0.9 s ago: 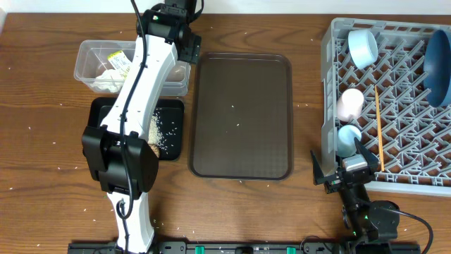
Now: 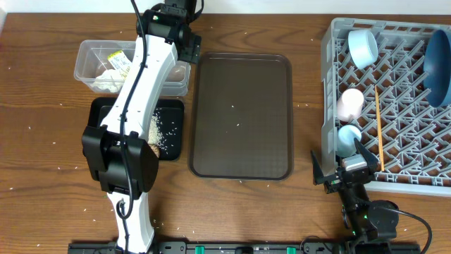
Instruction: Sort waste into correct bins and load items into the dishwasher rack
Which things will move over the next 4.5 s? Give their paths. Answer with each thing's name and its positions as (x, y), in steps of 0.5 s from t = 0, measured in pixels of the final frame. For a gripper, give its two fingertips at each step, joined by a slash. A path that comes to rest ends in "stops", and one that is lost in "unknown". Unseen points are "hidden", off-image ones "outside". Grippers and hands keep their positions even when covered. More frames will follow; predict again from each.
robot's left gripper: (148, 43)/(183, 51) (157, 46)/(191, 53) (124, 93)/(160, 90) (101, 138)/(137, 127) (103, 147)/(139, 137) (110, 150)/(146, 142) stops

